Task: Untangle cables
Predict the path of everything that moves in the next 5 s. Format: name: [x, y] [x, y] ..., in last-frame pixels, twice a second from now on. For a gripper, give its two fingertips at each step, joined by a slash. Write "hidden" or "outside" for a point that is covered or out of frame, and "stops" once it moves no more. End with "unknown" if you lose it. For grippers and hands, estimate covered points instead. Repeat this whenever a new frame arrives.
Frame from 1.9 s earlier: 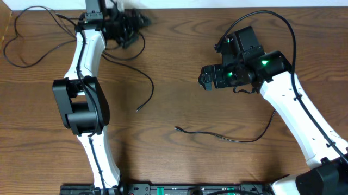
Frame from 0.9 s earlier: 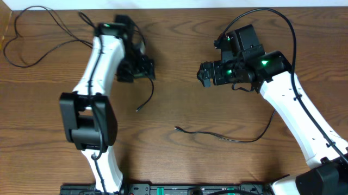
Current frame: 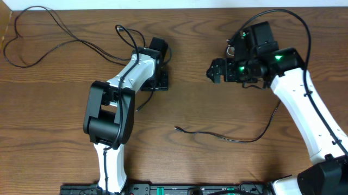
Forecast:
long black cable: [74, 41] [75, 41] [76, 39] [78, 38] [78, 37] [78, 37] [79, 36] [83, 33] [91, 29] [97, 26] [97, 26]
robot's left gripper: [150, 89]/[163, 89] [158, 83]/[159, 83] [154, 19]/[155, 19] [148, 23]/[166, 19] [77, 36]/[95, 26] [1, 68]/[18, 53] [18, 74]/[27, 65] [32, 40]/[32, 40] [72, 34]/[84, 16] [27, 49]/[38, 27] [99, 66]/[114, 48]
robot's right gripper: [208, 73]/[232, 74] [224, 73]/[249, 78] [227, 77]/[252, 82] stops

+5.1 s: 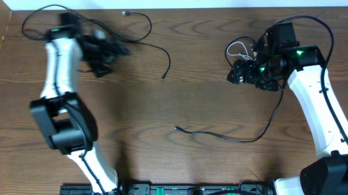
robot's left gripper: [116, 69]/[133, 54] [155, 65]/[172, 66] [157, 65]/[169, 65] [166, 68]/[177, 70] [169, 61]/[170, 61] [149, 7]/[157, 7] [153, 46]/[164, 47] [157, 64]/[168, 66] [164, 63]/[165, 63] [170, 39]/[171, 39] [152, 26]/[175, 26]
robot's right gripper: [229, 77]/[254, 83] [231, 80]/[257, 85] [243, 80]/[269, 89] [243, 81]/[269, 89] [243, 82]/[269, 91] [244, 85]/[269, 94] [243, 82]/[269, 91] [243, 83]/[268, 92] [243, 85]/[268, 93] [243, 87]/[269, 96] [243, 84]/[268, 93]

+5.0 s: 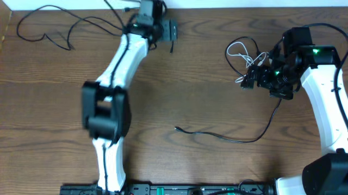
short black cable: [266, 126] [266, 126] [266, 126] [266, 126] [266, 126] [266, 126] [266, 126] [266, 126] [268, 123] [270, 120] [273, 116]
white cable: [245, 58] [245, 58] [245, 58] [245, 58] [245, 58] [244, 58] [243, 58] [243, 58] [242, 62] [240, 67] [238, 72]
robot's left gripper: [152, 26]/[175, 26] [140, 53]/[166, 53] [145, 66]/[170, 65] [146, 70]/[171, 69] [146, 69]/[171, 69] [146, 69]/[171, 69] [146, 69]/[171, 69] [146, 69]/[171, 69] [146, 69]/[171, 69] [146, 69]/[171, 69] [171, 69]/[194, 72]
robot's right gripper: [243, 84]/[268, 93] [244, 74]/[269, 83] [238, 73]/[264, 81] [238, 61]/[255, 68] [239, 73]/[249, 78] [242, 71]/[246, 73] [239, 71]/[244, 73] [241, 74]/[243, 76] [239, 69]/[239, 69] [276, 28]/[276, 28] [269, 57]/[289, 68]

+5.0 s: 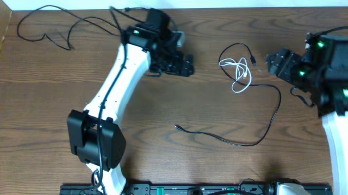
short black cable: [273, 116] [273, 116] [273, 116] [273, 116] [273, 117] [271, 115] [272, 113] [266, 114] [265, 114] [264, 113] [262, 113]
white cable: [238, 72] [236, 71] [234, 70] [232, 69] [226, 66] [229, 63] [247, 46] [232, 57] [228, 55] [224, 55] [218, 60]
robot's left gripper: [171, 69]/[194, 72] [176, 73]/[200, 77] [175, 73]/[199, 77] [175, 73]/[199, 77] [192, 78]/[213, 85] [201, 78]/[219, 87] [201, 77]/[219, 86] [201, 77]/[219, 84] [197, 63]/[217, 59] [196, 58]/[218, 53] [197, 52]/[220, 48]
robot's right gripper: [269, 57]/[289, 68] [244, 78]/[256, 83] [237, 83]/[240, 84] [237, 81]/[237, 81] [227, 62]/[227, 62] [231, 39]/[231, 39] [260, 12]/[260, 12] [244, 22]/[244, 22] [232, 29]/[232, 29] [226, 32]/[226, 32] [221, 35]/[221, 35]

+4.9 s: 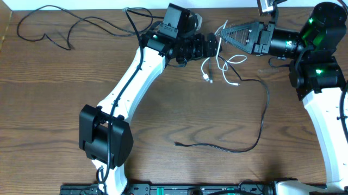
short black cable: [264, 113] [253, 113] [248, 107] stops
white cable: [222, 59] [201, 65] [194, 76] [195, 79] [198, 80] [199, 82] [199, 82] stops
robot's left gripper: [199, 54]/[222, 49] [169, 57]/[194, 52] [148, 66]/[171, 61] [159, 76]/[183, 78] [167, 85]/[190, 89] [177, 84]/[184, 84] [174, 89]/[184, 88] [179, 89]/[188, 87] [181, 90]/[189, 88] [182, 91]/[188, 89] [184, 92]/[189, 90]
robot's right gripper: [221, 34]/[221, 34] [228, 35]/[228, 35] [250, 36]/[250, 36] [252, 65]/[266, 73] [244, 69]/[261, 76] [239, 72]/[256, 79] stops

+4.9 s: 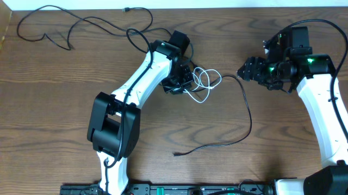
short black cable: [247, 106] [247, 106] [247, 106] [247, 106] [247, 105] [248, 103] [240, 101] [237, 100] [234, 102] [248, 108] [269, 115]
white cable: [202, 83] [201, 83] [201, 83] [200, 84] [202, 77] [203, 58] [191, 61] [190, 63] [194, 57] [189, 58] [157, 62]
robot's left gripper: [184, 92]/[189, 90] [181, 90]/[186, 87] [183, 90]/[187, 88] [185, 90]/[186, 89] [196, 73]/[197, 73] [202, 23]/[203, 23] [201, 19]/[202, 19] [201, 19]/[202, 19] [201, 21]/[202, 21] [173, 23]/[174, 23] [114, 44]/[115, 43]
robot's right gripper: [238, 72]/[256, 78] [238, 72]/[256, 78] [238, 72]/[256, 78] [238, 72]/[256, 78] [238, 72]/[256, 77] [225, 79]/[242, 83] [204, 69]/[221, 73] [194, 66]/[210, 63] [204, 61]/[205, 60] [238, 70]/[238, 70] [274, 79]/[274, 79]

